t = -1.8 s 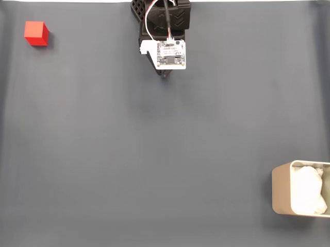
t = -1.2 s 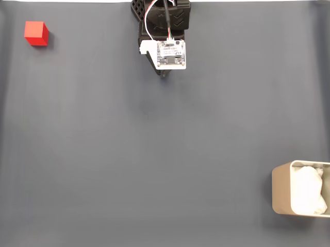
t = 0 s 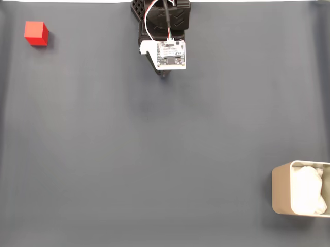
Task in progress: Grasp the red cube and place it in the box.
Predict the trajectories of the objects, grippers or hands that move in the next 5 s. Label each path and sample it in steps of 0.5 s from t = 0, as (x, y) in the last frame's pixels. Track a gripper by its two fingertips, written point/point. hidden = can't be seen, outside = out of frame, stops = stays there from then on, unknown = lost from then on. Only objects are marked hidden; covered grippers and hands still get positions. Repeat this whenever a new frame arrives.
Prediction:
black robot gripper: (160, 75)/(164, 77) (161, 85)/(168, 85) (137, 83)/(144, 85) (114, 82)/(121, 85) (83, 63)/(89, 67) (50, 40)/(54, 46) (35, 24)/(38, 29) (24, 11)/(26, 14) outside outside (27, 1)/(25, 25)

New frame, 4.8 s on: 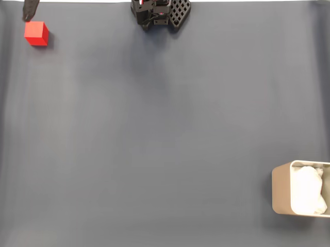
black robot gripper: (27, 0)/(26, 21) (27, 2)/(22, 30) (27, 4)/(18, 38) (28, 8)/(17, 42) (30, 13)/(15, 44) (37, 19)/(24, 47) (39, 23)/(28, 50) (40, 25)/(28, 52) (40, 28)/(29, 55) stops

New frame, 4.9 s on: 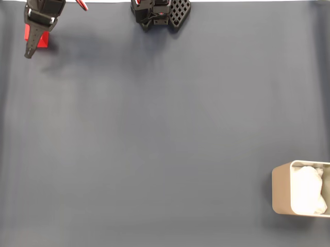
red cube: (37, 35) (36, 35) (36, 35) (35, 40) (32, 52) (44, 78) (78, 110) (123, 140) (179, 149) (237, 159) (276, 170)
black robot gripper: (40, 30)/(27, 58) (39, 30)/(28, 52) (39, 29)/(29, 47) (38, 34)/(30, 49) (34, 45)/(30, 62) (39, 71)/(45, 90) (69, 105)/(86, 121) (111, 138)/(136, 147) (166, 150)/(194, 153) (223, 164)/(251, 160) (265, 176)/(292, 167)

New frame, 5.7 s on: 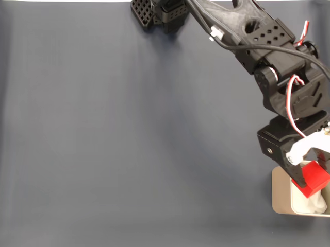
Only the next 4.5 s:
red cube: (311, 179) (318, 184) (319, 189) (321, 189) (315, 187) (302, 186) stops
black robot gripper: (304, 186)/(327, 173) (312, 193)/(329, 179) (314, 198)/(329, 184) (316, 198)/(329, 183) (319, 198)/(329, 181) (322, 200)/(329, 178) (314, 202)/(322, 182) (273, 212)/(280, 203) (228, 205)/(235, 205) (171, 128)/(178, 128)

